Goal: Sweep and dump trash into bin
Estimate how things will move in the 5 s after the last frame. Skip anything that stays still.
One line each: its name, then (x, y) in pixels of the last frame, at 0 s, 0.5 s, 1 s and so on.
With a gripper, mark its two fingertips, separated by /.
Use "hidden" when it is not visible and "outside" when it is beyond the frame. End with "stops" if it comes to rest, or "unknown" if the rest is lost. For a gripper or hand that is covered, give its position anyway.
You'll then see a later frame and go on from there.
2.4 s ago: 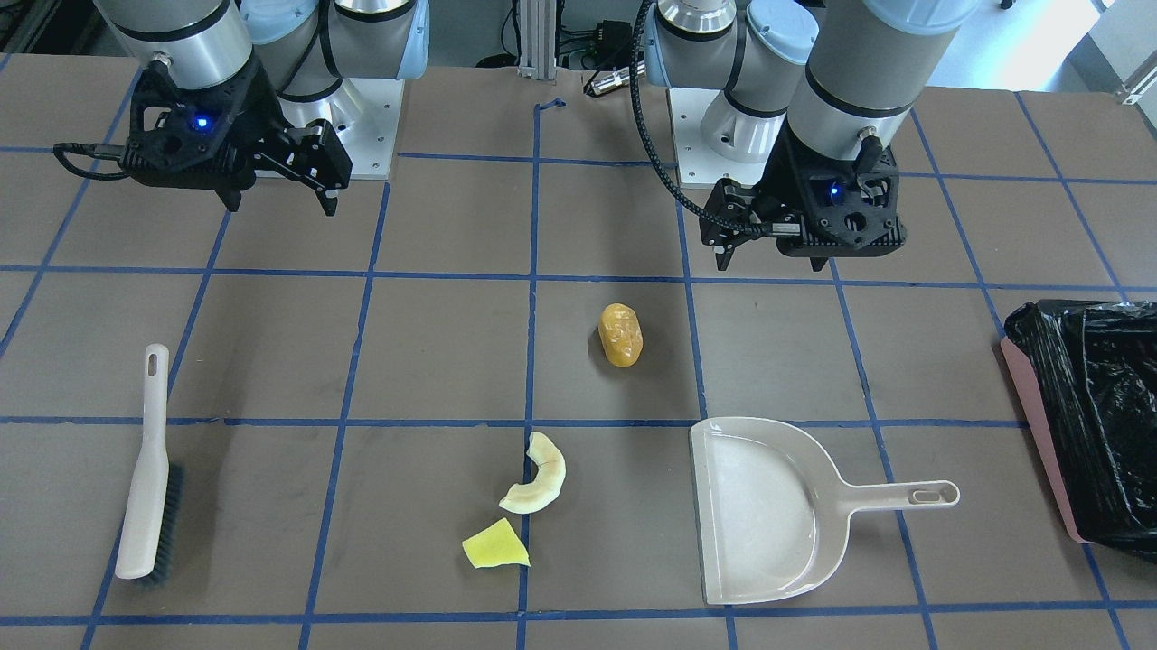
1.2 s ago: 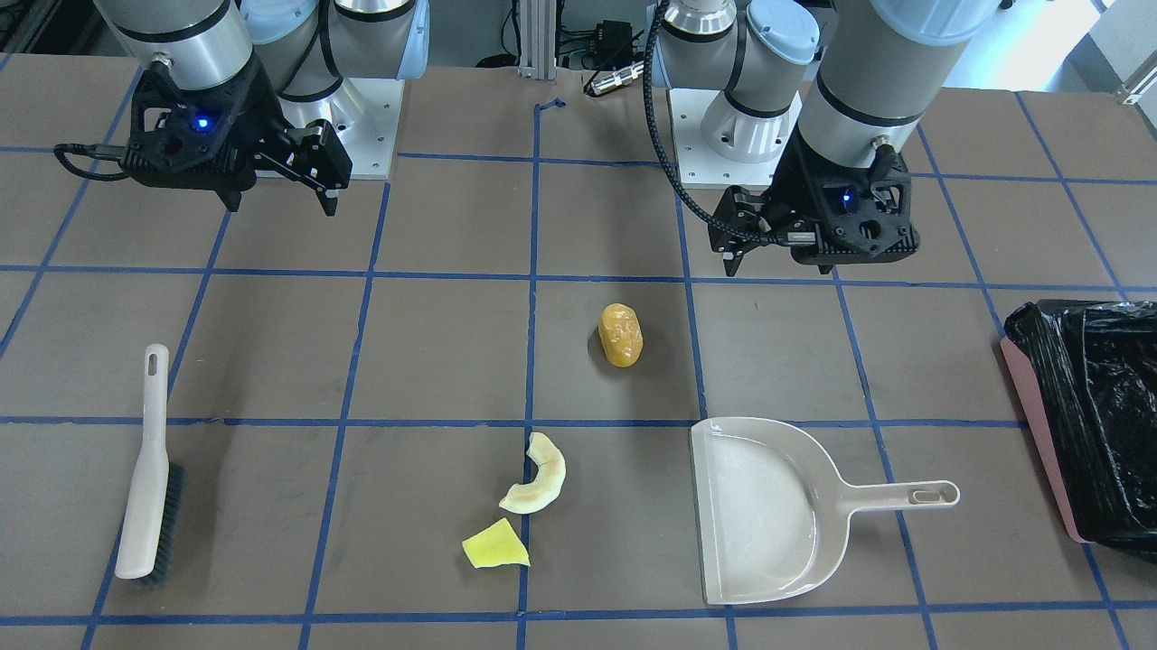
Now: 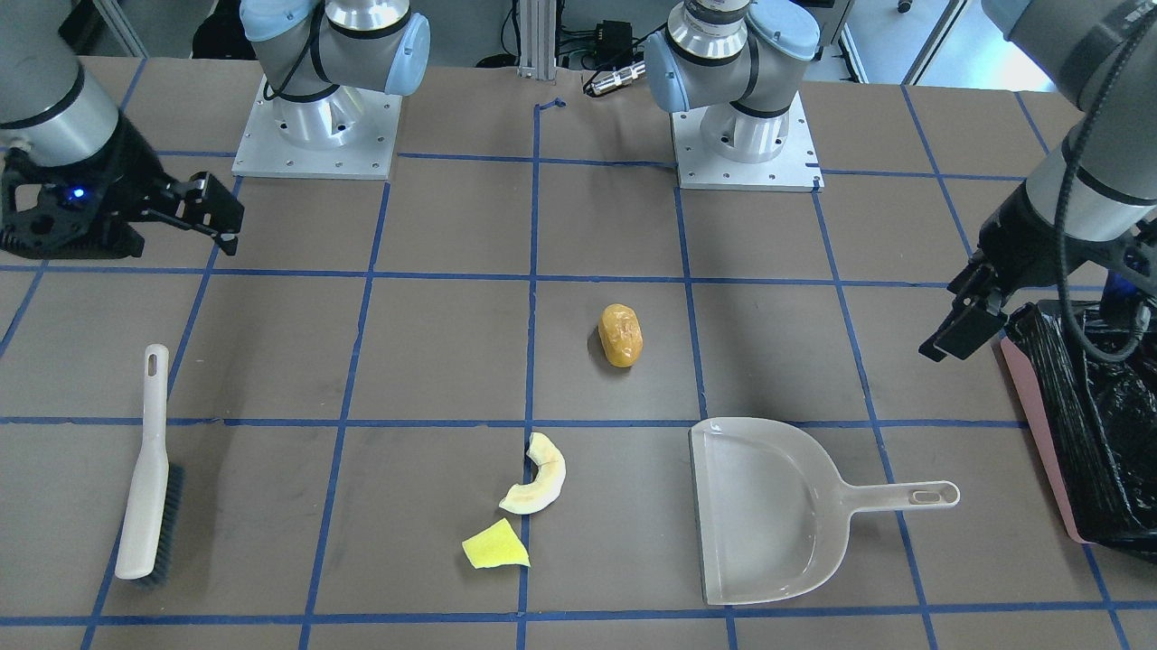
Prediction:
beige dustpan: (786, 507) (786, 507) (786, 507) (786, 507) (786, 507) (786, 507) (786, 507) (786, 507) (783, 509) (776, 526) (752, 521)
robot's left gripper: (951, 298)/(926, 357) (942, 349)/(963, 420) (935, 401)/(968, 478) (940, 442)/(964, 519) (932, 469)/(950, 545) (929, 468)/(949, 542) (902, 448)/(917, 517) (896, 456)/(910, 515) (902, 480)/(909, 505) (902, 494)/(910, 520) (877, 488)/(885, 516)
robot's right gripper: (220, 262)/(133, 263) (191, 354)/(110, 359) (189, 394)/(109, 402) (187, 403)/(109, 411) (196, 391)/(128, 398) (200, 386)/(136, 393) (202, 380)/(148, 385) (197, 380)/(145, 386) (193, 382)/(146, 387) (188, 383)/(154, 386) (179, 386)/(159, 388)

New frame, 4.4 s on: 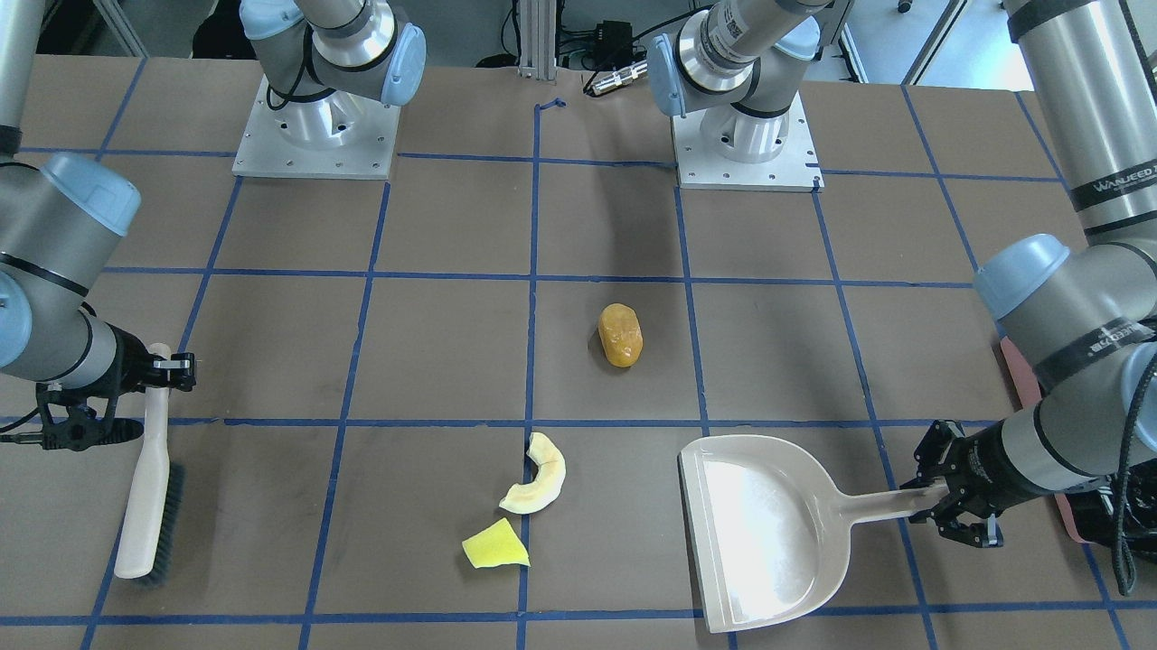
white hand brush: (148, 480) (149, 481) (173, 484) (242, 491) (309, 484) (377, 470) (438, 458) (474, 456) (510, 457) (521, 446) (519, 428)
beige dustpan: (779, 527) (755, 522) (729, 522) (697, 533) (675, 521) (657, 499) (641, 484) (637, 506) (634, 520) (619, 515) (599, 509)
pale curved melon slice: (539, 475) (539, 475) (539, 475) (539, 475) (539, 475) (539, 475) (539, 475) (540, 475) (547, 474) (559, 471) (564, 468)
yellow-green sponge piece: (495, 545) (495, 545) (495, 545) (495, 545) (495, 545) (495, 545) (499, 545) (521, 541) (546, 537) (553, 526) (545, 512)
robot's left gripper: (904, 492)/(911, 519) (881, 490)/(889, 518) (861, 476)/(868, 505) (829, 483)/(839, 513) (806, 481)/(815, 510) (772, 449)/(775, 477) (765, 455)/(769, 483) (763, 485)/(770, 513) (755, 482)/(760, 509) (743, 478)/(748, 505) (716, 477)/(719, 504)
robot's right gripper: (190, 383)/(151, 387) (180, 386)/(159, 388) (173, 390)/(151, 391) (248, 397)/(225, 397) (365, 378)/(344, 377) (416, 365)/(397, 364) (468, 356)/(449, 354) (492, 360)/(474, 359) (535, 362)/(517, 361) (571, 357)/(553, 355) (581, 349)/(563, 347)

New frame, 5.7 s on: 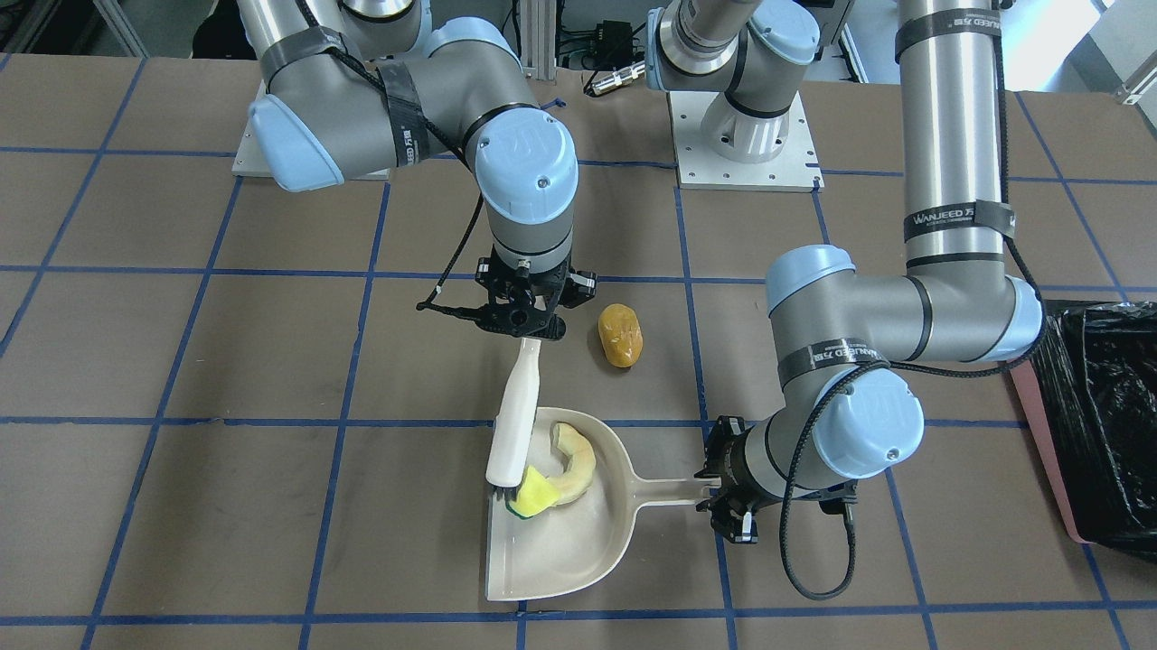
white hand brush: (517, 403) (508, 404) (499, 406) (493, 410) (490, 416) (490, 423) (479, 434) (469, 443) stops
beige dustpan: (571, 502) (566, 500) (560, 499) (560, 497) (562, 498) (566, 501) (580, 509) (598, 516) (619, 520) (604, 517) (608, 510)
pale curved melon slice: (571, 464) (574, 466) (576, 469) (580, 469) (583, 471) (587, 476) (597, 480) (612, 485) (630, 487) (615, 483) (618, 476)
yellow-green sponge piece: (533, 493) (532, 497) (532, 501) (535, 505) (539, 510) (543, 516) (550, 521) (555, 518) (555, 501) (559, 499) (579, 495)
robot's left gripper: (697, 480)/(699, 507) (700, 483)/(702, 510) (690, 482)/(692, 509) (691, 481)/(693, 509) (695, 483)/(697, 510) (702, 485)/(704, 512) (706, 487)/(709, 515) (738, 492)/(743, 520) (752, 488)/(758, 517) (747, 486)/(753, 514) (724, 485)/(730, 515)
robot's right gripper: (545, 305)/(525, 301) (552, 300)/(533, 297) (537, 307)/(518, 304) (511, 315)/(492, 313) (509, 323)/(490, 321) (494, 331)/(475, 329) (479, 337)/(459, 335) stops

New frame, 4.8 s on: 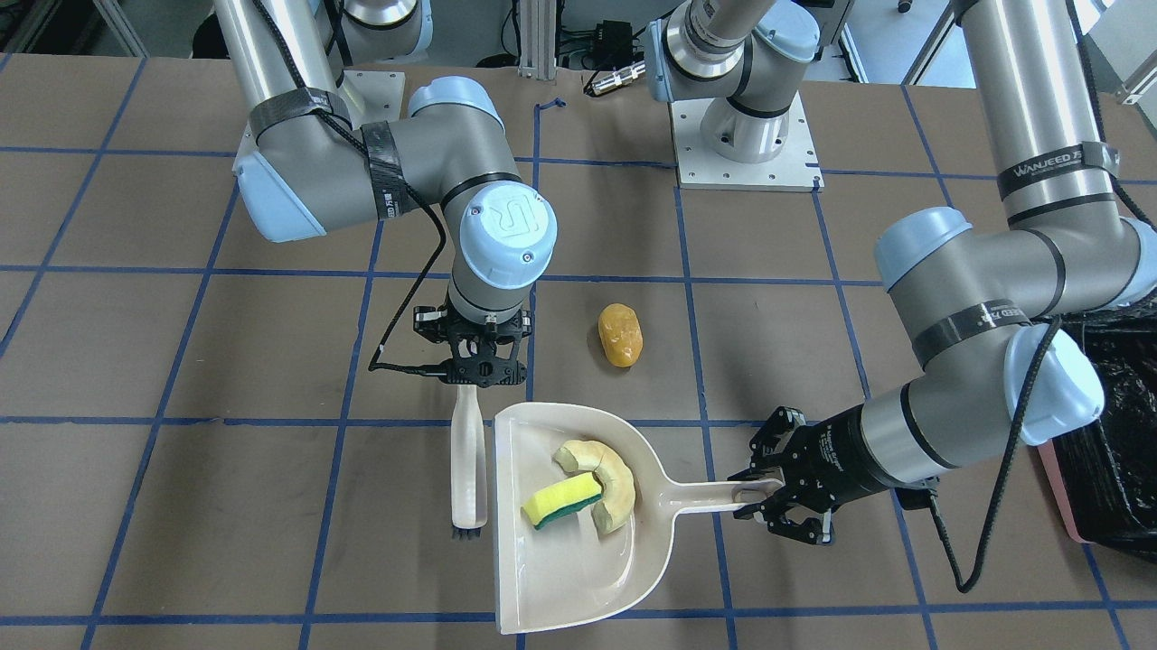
white hand brush: (468, 448) (469, 427) (470, 405) (491, 370) (518, 330) (537, 302) (539, 303) (540, 305) (547, 301) (573, 302) (606, 305)
beige dustpan: (593, 515) (643, 500) (692, 485) (715, 435) (730, 375) (739, 335) (734, 344) (728, 354) (712, 347) (701, 348) (692, 354)
pale curved melon slice: (604, 480) (650, 466) (697, 453) (720, 406) (738, 351) (749, 315) (744, 325) (739, 334) (721, 325) (707, 326) (697, 333)
yellow-green sponge piece: (562, 498) (619, 488) (675, 477) (700, 429) (717, 370) (727, 332) (721, 342) (715, 352) (698, 343) (686, 345) (676, 353)
robot's left gripper: (731, 485)/(736, 514) (727, 487)/(733, 517) (803, 472)/(811, 501) (870, 416)/(877, 443) (863, 351)/(865, 374) (859, 323)/(861, 345) (858, 333)/(864, 354) (843, 326)/(849, 347) (819, 315)/(823, 336) (808, 318)/(812, 339) (798, 325)/(802, 346)
robot's right gripper: (474, 344)/(455, 343) (481, 345)/(462, 343) (486, 310)/(466, 309) (514, 260)/(495, 258) (552, 224)/(534, 221) (561, 214)/(544, 210) (558, 220)/(542, 216) (570, 223)/(553, 219) (577, 220)/(561, 216) (591, 222)/(575, 218) (629, 229)/(613, 226)

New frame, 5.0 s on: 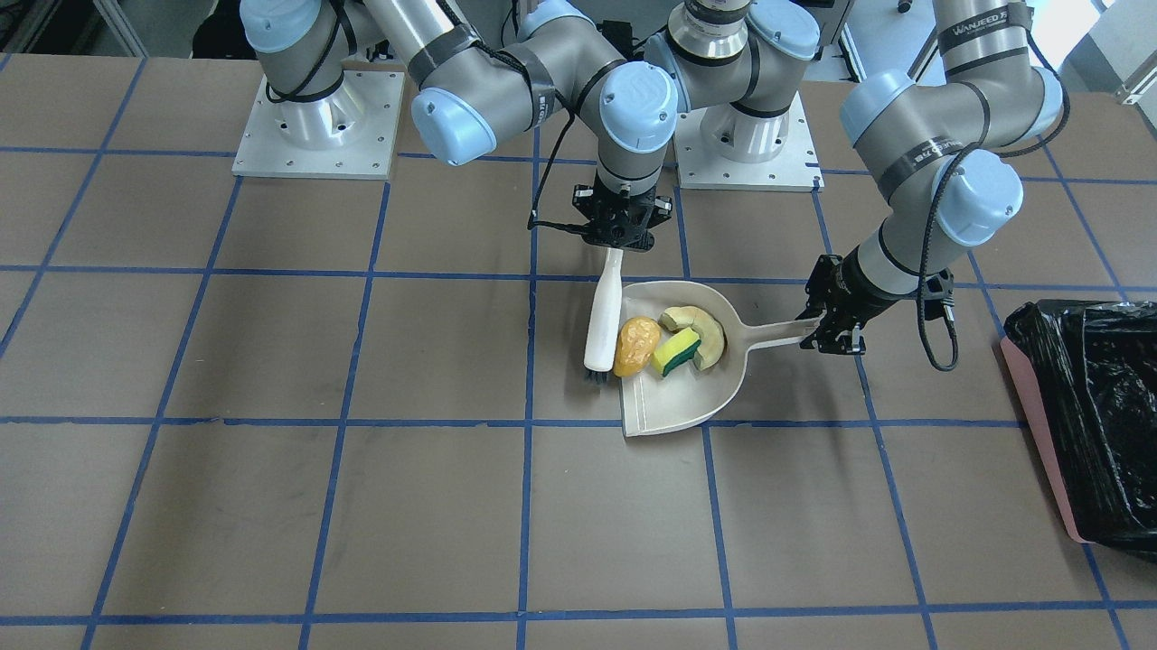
white hand brush: (606, 305) (630, 302) (611, 302) (547, 317) (473, 336) (388, 368) (293, 408) (204, 448) (175, 474) (155, 487) (148, 482)
beige dustpan: (692, 354) (663, 365) (642, 377) (653, 393) (672, 411) (744, 446) (857, 493) (966, 536) (1027, 526) (1072, 491) (1094, 422)
orange-brown potato: (634, 347) (652, 369) (633, 385) (640, 402) (656, 420) (726, 457) (837, 507) (945, 553) (1011, 534) (1060, 495) (1083, 427)
pale curved melon slice: (698, 332) (680, 352) (659, 368) (666, 382) (681, 394) (746, 421) (851, 459) (952, 494) (1010, 477) (1056, 444) (1083, 386)
yellow-green sponge piece: (676, 352) (681, 388) (663, 405) (675, 423) (696, 442) (772, 475) (889, 520) (1003, 560) (1069, 543) (1116, 506) (1134, 442)
robot's left gripper: (798, 325)/(802, 346) (779, 337)/(783, 358) (754, 351)/(758, 373) (746, 355)/(750, 377) (761, 365)/(767, 389) (842, 397)/(853, 423) (947, 438)/(964, 466) (1068, 453)/(1090, 482) (1149, 447)/outside outside outside
robot's right gripper: (628, 229)/(612, 226) (653, 229)/(637, 226) (637, 224)/(620, 221) (582, 217)/(563, 214) (512, 235)/(493, 233) (415, 264)/(394, 261) (309, 301)/(286, 298) (248, 342)/(224, 340) (208, 379)/(186, 378) (185, 398)/(164, 397) (183, 387)/(162, 387)

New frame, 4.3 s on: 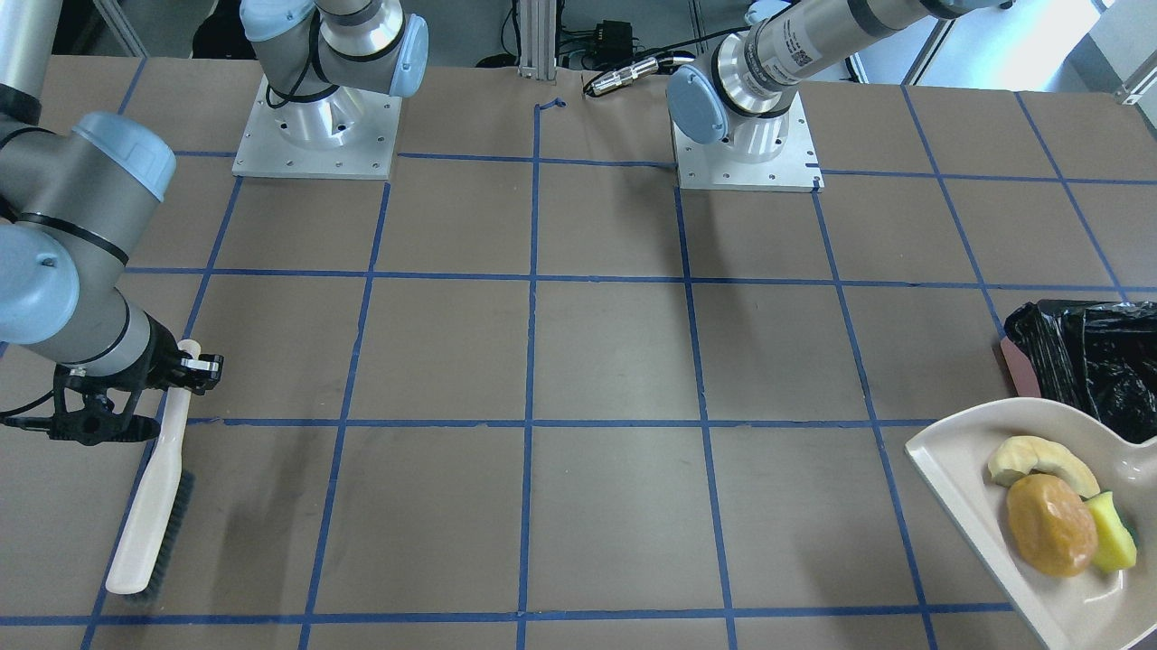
beige dustpan: (1063, 520) (1085, 450) (1109, 400) (1133, 385) (1141, 365) (1148, 345) hidden hidden hidden hidden hidden
orange-brown potato: (1050, 524) (1073, 455) (1098, 404) (1121, 392) hidden hidden hidden hidden (1090, 395) stops
pale curved melon slice: (1045, 468) (1072, 410) (1098, 366) (1117, 354) hidden hidden hidden hidden hidden hidden (1126, 377)
yellow-green sponge piece: (1108, 533) (1127, 469) (1139, 426) hidden hidden hidden hidden hidden hidden hidden (1152, 432)
robot's right gripper: (198, 389)/(176, 388) (182, 393)/(161, 393) (183, 384)/(163, 383) (188, 381)/(167, 381) (187, 382)/(166, 382) (186, 389)/(152, 388) (189, 393)/(130, 391) (175, 388)/(92, 385) (194, 351)/(102, 351) (260, 305)/(165, 306) (306, 270)/(211, 272)

